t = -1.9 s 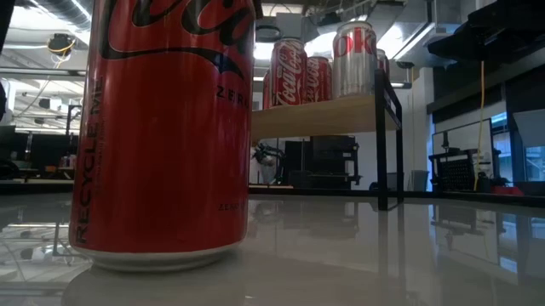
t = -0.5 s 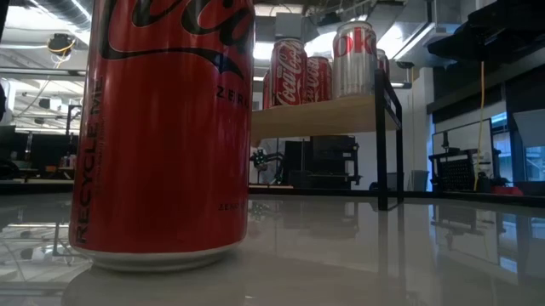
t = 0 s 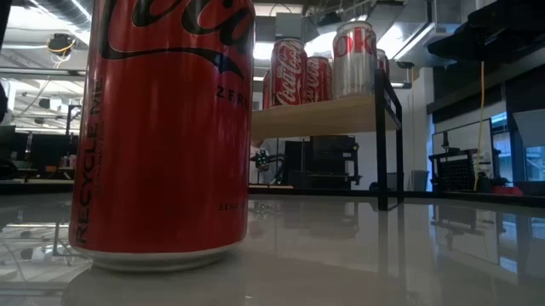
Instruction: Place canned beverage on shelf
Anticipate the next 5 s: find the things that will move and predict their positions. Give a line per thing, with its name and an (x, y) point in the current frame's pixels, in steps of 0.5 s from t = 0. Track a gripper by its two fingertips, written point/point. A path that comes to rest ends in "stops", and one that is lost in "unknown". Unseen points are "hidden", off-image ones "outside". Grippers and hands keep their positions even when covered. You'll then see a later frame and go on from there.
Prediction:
right gripper: (427, 49)/(429, 45) (434, 35)/(436, 30) (446, 19)/(446, 14) (444, 46)/(460, 29) (439, 62)/(478, 31) (431, 64)/(465, 40) (427, 75)/(452, 58) (427, 77)/(446, 66) stops

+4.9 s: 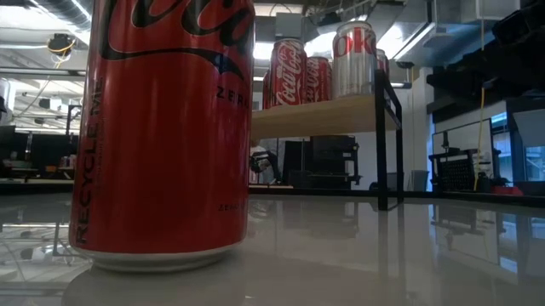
red Coca-Cola Zero can: (166, 121) (166, 121) (166, 121) (166, 121) (166, 121) (166, 121) (165, 121) (160, 120) (157, 120) (126, 119) (109, 119)
left gripper: outside outside outside outside outside outside outside outside outside (139, 72)/(64, 66) (152, 78)/(67, 71)

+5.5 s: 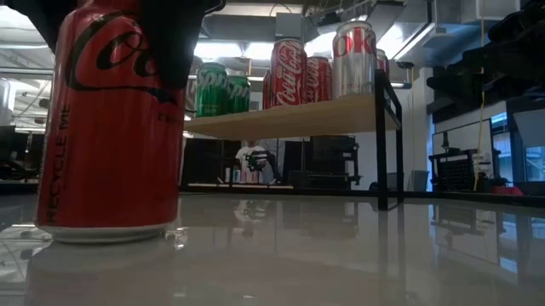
red Coca-Cola Zero can: (115, 121) (106, 121) (151, 78) (215, 36) (250, 24) (249, 23) (249, 23) (246, 33) (237, 55) (232, 71) (239, 77)
left gripper: (175, 88)/(72, 78) (163, 90)/(66, 78) (191, 55)/(119, 47) (230, 10)/(198, 15) outside outside (253, 3)/(232, 10) (249, 17)/(230, 22) (239, 42)/(225, 44) (232, 59)/(224, 60) (240, 66)/(230, 67)

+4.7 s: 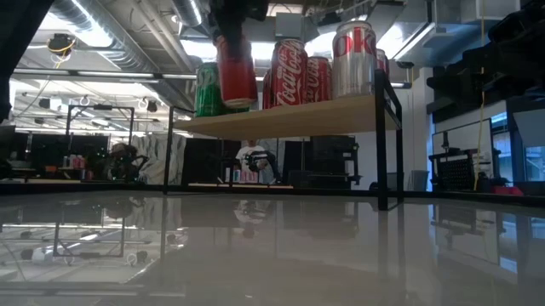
red Coca-Cola Zero can: (237, 72) (241, 80) (244, 83) stops
left gripper: (236, 59)/(227, 61) (243, 71)/(232, 71) (247, 74)/(235, 74) (247, 74)/(234, 74) (248, 75)/(233, 75) (248, 74)/(233, 74) (249, 73)/(233, 74) (249, 72)/(233, 73) (251, 72)/(234, 72) stops

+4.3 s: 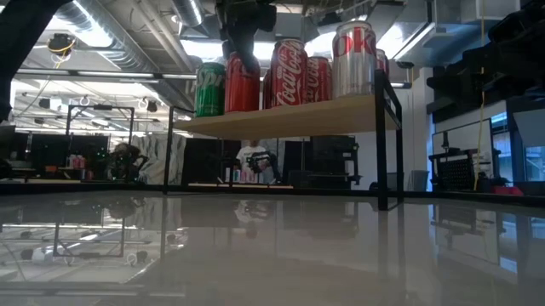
left gripper: (252, 72)/(234, 72) (251, 72)/(237, 72) (249, 71)/(239, 72) (248, 71)/(241, 72) (248, 71)/(241, 72) (248, 73)/(254, 61) (244, 65)/(250, 56) (245, 50)/(241, 31) (236, 39)/(231, 20) (226, 28)/(221, 9) (211, 19)/(208, 6)

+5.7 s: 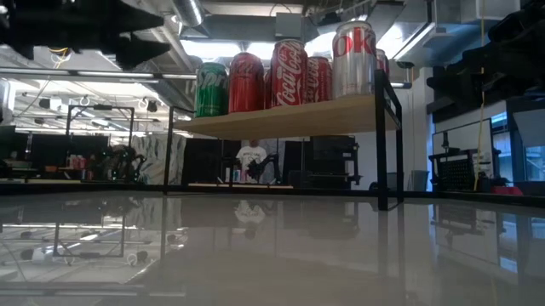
left gripper: (163, 21)/(170, 47) (164, 36)/(167, 60) (163, 48)/(166, 69) (158, 62)/(168, 81) (153, 94)/(163, 112) (148, 108)/(158, 124) (143, 122)/(154, 135) (149, 99)/(153, 106) (153, 82)/(152, 85) (139, 69)/(152, 84) (132, 63)/(152, 82)

